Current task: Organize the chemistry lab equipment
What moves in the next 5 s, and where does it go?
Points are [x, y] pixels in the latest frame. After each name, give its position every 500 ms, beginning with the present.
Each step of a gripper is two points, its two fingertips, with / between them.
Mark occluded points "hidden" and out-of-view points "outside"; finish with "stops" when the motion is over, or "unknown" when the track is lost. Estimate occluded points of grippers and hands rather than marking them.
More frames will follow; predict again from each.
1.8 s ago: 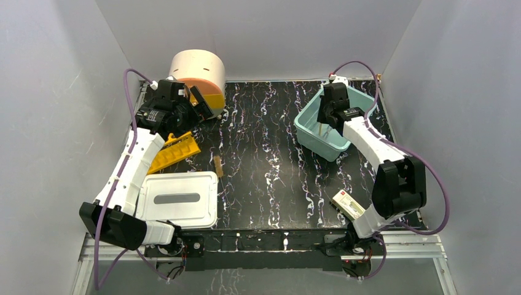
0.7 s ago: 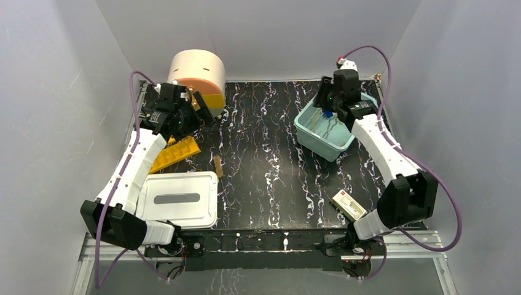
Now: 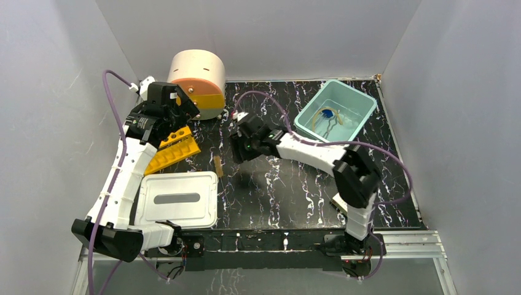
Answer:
brown test tube brush: [219, 171] [219, 171] [220, 171] [221, 172] [227, 172] hidden hidden hidden hidden hidden [312, 110]
robot's left gripper: [170, 127]/[193, 109] [171, 126]/[193, 109] [171, 126]/[193, 109] [171, 126]/[194, 110] [170, 125]/[192, 108] [163, 115]/[186, 97] [169, 116]/[192, 99] [172, 119]/[194, 103] stops
robot's right gripper: [234, 160]/[246, 155] [218, 177]/[222, 175] [220, 180]/[224, 178] [222, 177]/[224, 175] [226, 172]/[226, 172] [257, 125]/[257, 125] [320, 100]/[320, 100] [323, 116]/[323, 116] [312, 115]/[313, 115] [304, 115]/[307, 116] [312, 100]/[321, 103]

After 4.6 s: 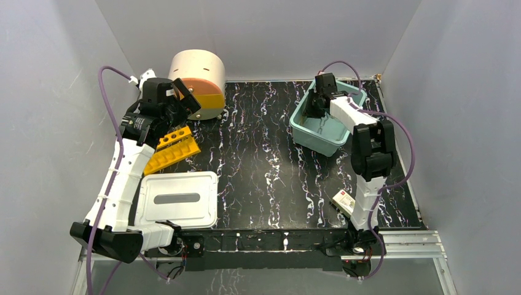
white bin lid: [177, 200] [177, 200] [177, 200] [177, 200] [178, 200] [215, 197] [236, 195] [240, 195] [240, 195] [236, 191] [239, 181]
robot's left gripper: [173, 119]/[195, 103] [172, 119]/[195, 103] [162, 101]/[187, 85] [131, 88]/[162, 72] [134, 90]/[165, 75] [143, 94]/[173, 81] [154, 100]/[183, 87] [169, 112]/[196, 100] [169, 107]/[195, 94] [170, 105]/[196, 91] [175, 106]/[200, 93]
robot's right gripper: [304, 114]/[308, 116] [312, 99]/[321, 102] [248, 135]/[260, 132] [212, 177]/[222, 168] [207, 172]/[215, 166] [221, 177]/[226, 172] [268, 172]/[271, 170] [269, 169]/[275, 165] [249, 171]/[255, 164] [249, 173]/[253, 167] [252, 169]/[255, 165]

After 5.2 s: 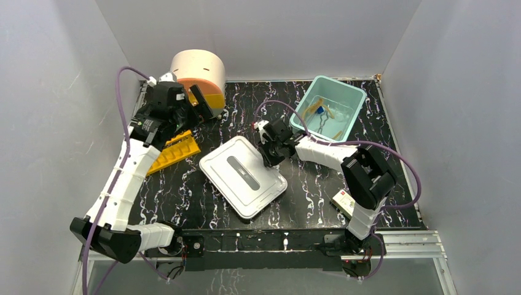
white bin lid: [243, 176] [235, 170] [235, 168] [233, 172] [232, 176] [233, 176] [233, 174] [234, 171] [237, 166] [231, 163] [230, 139]
robot's left gripper: [188, 124]/[212, 111] [190, 167]/[213, 154] [206, 173]/[224, 161] [201, 179]/[221, 165] [196, 191]/[216, 177] [200, 189]/[215, 178] [199, 191]/[216, 180] [205, 189]/[223, 177] [222, 170]/[225, 168] [221, 155]/[224, 154] [221, 133]/[224, 132]
robot's right gripper: [265, 164]/[268, 162] [258, 164]/[261, 163] [256, 164]/[258, 164] [258, 163]/[259, 163] [257, 164]/[264, 162] [255, 167]/[260, 165] [257, 164]/[257, 164] [260, 165]/[260, 165] [260, 167]/[260, 167] [264, 143]/[274, 142] [286, 110]/[302, 111]

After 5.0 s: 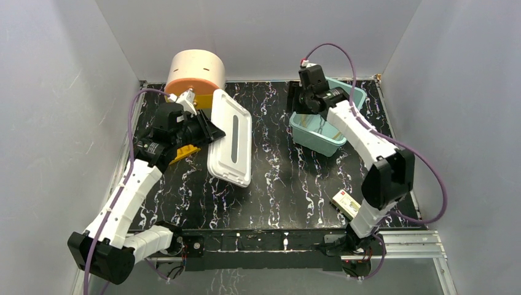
teal plastic bin: [327, 115] [327, 115] [318, 116] [305, 121] [300, 124] stops
white bin lid: [230, 138] [231, 135] [231, 129] [229, 119] [239, 104] [267, 95] [298, 105] [299, 113] [297, 119] stops
metal crucible tongs: [323, 121] [323, 121] [313, 124] [298, 130] [292, 132] [292, 132] hidden hidden hidden hidden hidden
robot's left gripper: [221, 134]/[224, 133] [223, 129]/[226, 128] [223, 123]/[226, 121] [219, 116]/[222, 115] [225, 99]/[228, 98] [263, 94]/[264, 91] [284, 101]/[285, 99] [279, 116]/[283, 109] [263, 125]/[276, 114] [260, 126]/[269, 121] [267, 125]/[270, 123]
robot's right gripper: [286, 109]/[301, 110] [289, 118]/[300, 119] [284, 124]/[289, 124] [272, 142]/[278, 141] [285, 106]/[296, 108] [320, 96]/[331, 101] [329, 103]/[340, 109] [325, 106]/[336, 110] [324, 111]/[335, 115] [322, 113]/[333, 117] [321, 114]/[332, 118]

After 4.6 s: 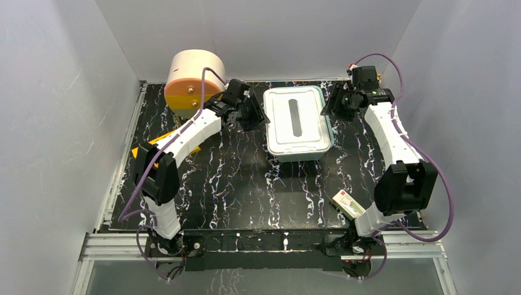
robot's left gripper: [260, 126]/[269, 122] [267, 125]/[270, 123] [271, 122]/[273, 121] [270, 121]/[273, 119] [261, 130]/[264, 128] [255, 113]/[265, 109] [265, 112]/[272, 109] [268, 116]/[272, 115] [260, 111]/[268, 108] [209, 106]/[234, 99] [155, 129]/[184, 120]
robot's right gripper: [322, 113]/[333, 117] [321, 114]/[332, 118] [323, 116]/[330, 118] [326, 118]/[331, 120] [325, 116]/[329, 117] [323, 115]/[330, 116] [324, 115]/[329, 116] [323, 115]/[327, 116] [322, 103]/[335, 106] [331, 110]/[354, 115] [349, 115]/[376, 120]

